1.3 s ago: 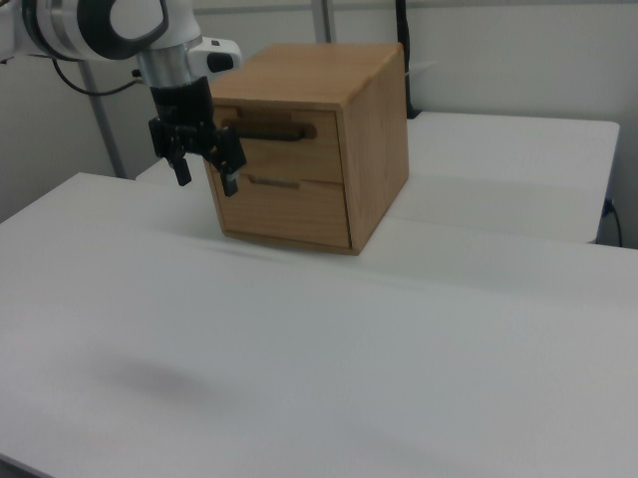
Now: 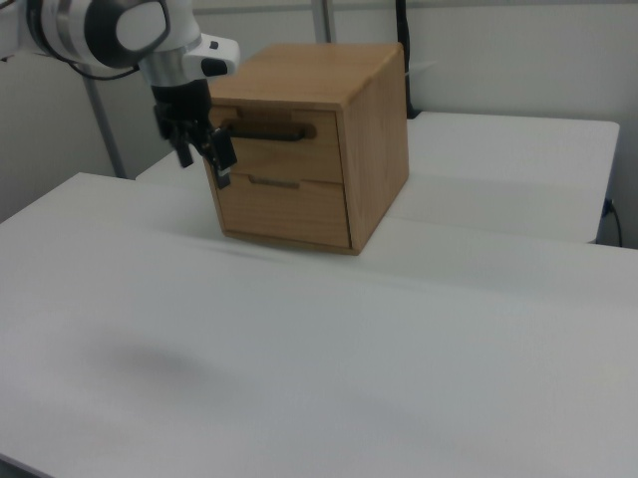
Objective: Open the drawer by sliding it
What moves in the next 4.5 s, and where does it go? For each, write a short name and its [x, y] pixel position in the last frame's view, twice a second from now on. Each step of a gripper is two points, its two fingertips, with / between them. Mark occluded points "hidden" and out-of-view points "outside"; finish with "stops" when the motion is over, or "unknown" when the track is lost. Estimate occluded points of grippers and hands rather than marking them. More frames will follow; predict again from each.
wooden drawer with black handle: [272, 143] [272, 143] [272, 143] [271, 144] [270, 146] [267, 149] [255, 164] [245, 176] [239, 184] [236, 186]
gripper: [224, 186]/[190, 168] [249, 170]/[249, 133] [265, 164]/[273, 129] [270, 158]/[274, 127] [270, 144]/[271, 136] [264, 149]/[265, 142] [244, 169]/[245, 161] [220, 202]/[220, 193] [188, 217]/[185, 187] [190, 208]/[155, 183]

